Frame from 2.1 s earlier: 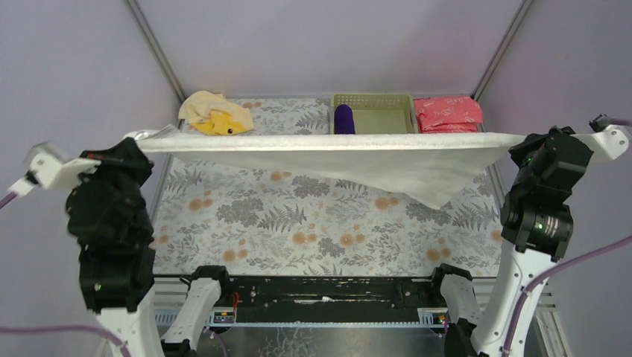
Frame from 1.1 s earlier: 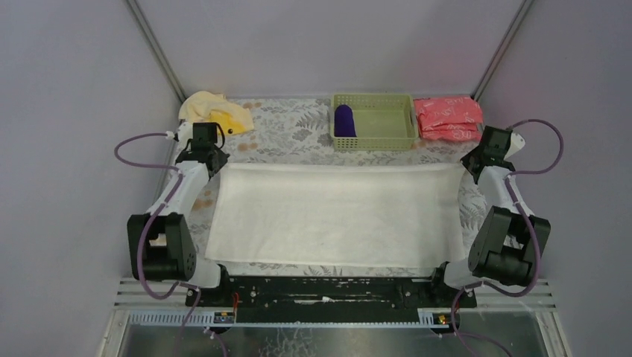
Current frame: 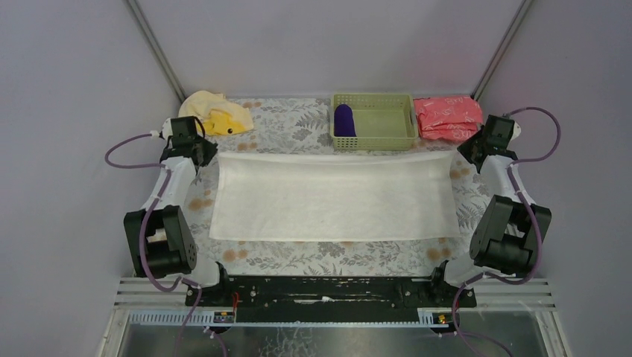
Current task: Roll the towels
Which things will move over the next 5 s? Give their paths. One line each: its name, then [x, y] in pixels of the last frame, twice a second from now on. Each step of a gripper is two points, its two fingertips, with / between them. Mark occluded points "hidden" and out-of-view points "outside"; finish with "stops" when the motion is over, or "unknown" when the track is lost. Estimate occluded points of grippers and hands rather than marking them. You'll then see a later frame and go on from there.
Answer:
white towel: [335, 197] [338, 184] [337, 182] [334, 190] [332, 200] [333, 203] [335, 204] [336, 204] [337, 204] [337, 203] [335, 199]
robot's left gripper: [211, 151]/[211, 150] [211, 132]/[211, 131] [212, 129]/[213, 128] [201, 162]/[202, 161] [205, 203]/[205, 202] [209, 218]/[210, 217] [216, 231]/[216, 229] [207, 233]/[213, 212] [216, 191]/[230, 170] [233, 194]/[244, 177] [230, 189]/[239, 169]
robot's right gripper: [463, 150]/[463, 150] [467, 126]/[467, 126] [463, 122]/[463, 122] [463, 170]/[463, 170] [461, 209]/[461, 209] [467, 216]/[467, 216] [468, 221]/[468, 221] [464, 204]/[476, 221] [440, 155]/[457, 173] [426, 166]/[442, 184] [432, 156]/[446, 174]

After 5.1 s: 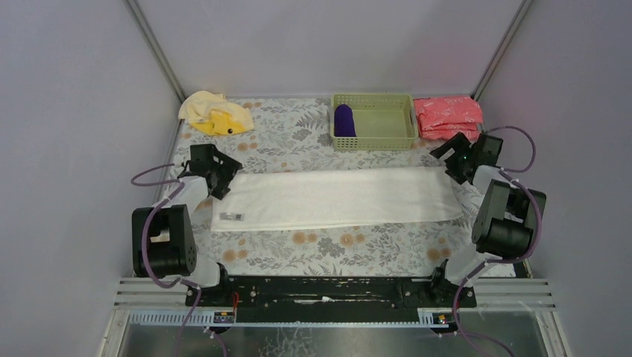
white towel: [335, 198] [335, 198] [335, 198] [335, 198] [335, 198] [335, 197] [334, 197] [334, 197] [358, 194] [383, 191] [366, 190]
robot's left gripper: [229, 187]/[240, 166] [229, 205]/[243, 185] [224, 209]/[237, 187] [235, 198]/[250, 178] [235, 185]/[252, 165] [208, 157]/[236, 143] [212, 169]/[242, 159] [213, 170]/[242, 161] [214, 172]/[243, 163] stops
robot's right gripper: [431, 152]/[445, 169] [415, 169]/[430, 185] [428, 170]/[444, 188] [420, 156]/[435, 171] [429, 160]/[447, 174] [439, 179]/[458, 187] [434, 186]/[452, 192] [437, 187]/[437, 187] [484, 177]/[484, 177] [489, 159]/[489, 159] [407, 159]/[407, 159]

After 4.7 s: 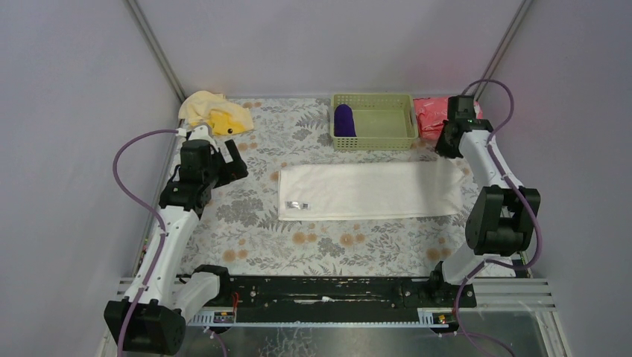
white towel: [372, 190] [360, 190] [348, 190] [344, 191] stops
robot's left gripper: [215, 174]/[245, 165] [217, 177]/[247, 168] [219, 178]/[248, 169] [221, 178]/[249, 169] [222, 179]/[250, 170] [225, 180]/[253, 171] [257, 191]/[280, 183] [286, 188]/[302, 183] [293, 190]/[302, 188] [300, 183]/[302, 183] [296, 179]/[298, 179]
robot's right gripper: [445, 156]/[445, 156] [379, 157]/[379, 157] [348, 162]/[348, 162] [330, 160]/[330, 160] [318, 170]/[318, 170] [295, 171]/[302, 174] [313, 166]/[326, 165] [361, 193]/[376, 191] [362, 193]/[377, 190] stops

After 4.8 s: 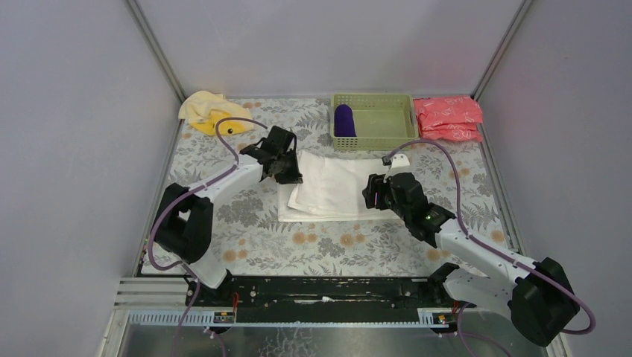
robot's left gripper: [298, 180]/[300, 180] [290, 186]/[292, 185] [286, 180]/[288, 180] [272, 199]/[278, 197] [267, 186]/[283, 181] [269, 183]/[281, 177] [278, 175]/[279, 175] [276, 162]/[278, 161] [265, 182]/[276, 178] [272, 208]/[280, 205] [278, 207]/[279, 207]

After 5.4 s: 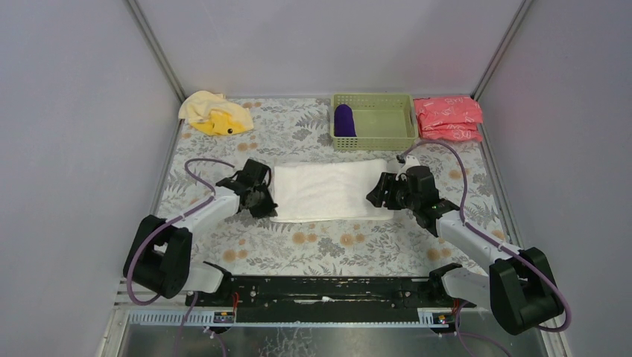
white towel: [332, 191] [329, 193] [329, 193] [329, 192] [328, 192] [328, 191] [313, 198] [299, 202] [301, 197] stops
robot's left gripper: [274, 213]/[275, 213] [268, 218]/[273, 215] [274, 192]/[285, 186] [274, 204]/[282, 196] [283, 168]/[291, 159] [285, 171]/[292, 163] [279, 160]/[290, 151] [270, 150]/[288, 141] [271, 181]/[289, 174] [287, 162]/[309, 159] [271, 181]/[294, 174]
robot's right gripper: [367, 196]/[381, 197] [374, 204]/[387, 207] [361, 192]/[373, 193] [375, 198]/[383, 204] [373, 148]/[379, 155] [371, 161]/[375, 167] [348, 201]/[356, 204] [343, 211]/[355, 209] [344, 219]/[352, 218] [324, 235]/[333, 231] [328, 223]/[338, 216]

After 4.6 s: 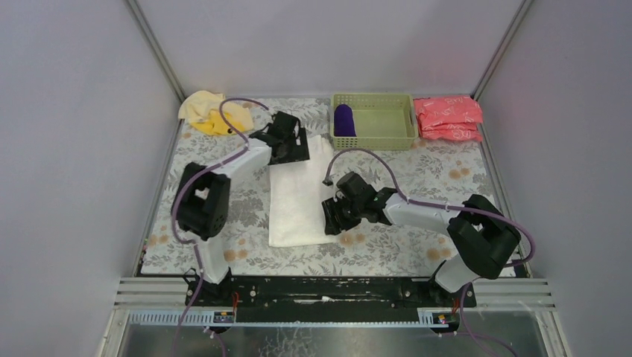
robot's left gripper: [279, 160]/[303, 156] [276, 207]/[296, 201] [271, 219]/[288, 210] [257, 210]/[281, 196] [252, 220]/[271, 199] [258, 239]/[277, 219] [260, 248]/[278, 229] [259, 244]/[275, 228] [259, 234]/[266, 227] [254, 232]/[260, 226] [235, 231]/[252, 213]
robot's right gripper: [326, 232]/[337, 226] [325, 225]/[334, 218] [318, 232]/[326, 227] [306, 234]/[313, 220] [306, 245]/[309, 227] [311, 247]/[313, 231] [311, 246]/[312, 232] [308, 248]/[310, 234] [303, 247]/[304, 236] [299, 242]/[299, 242] [303, 241]/[303, 241]

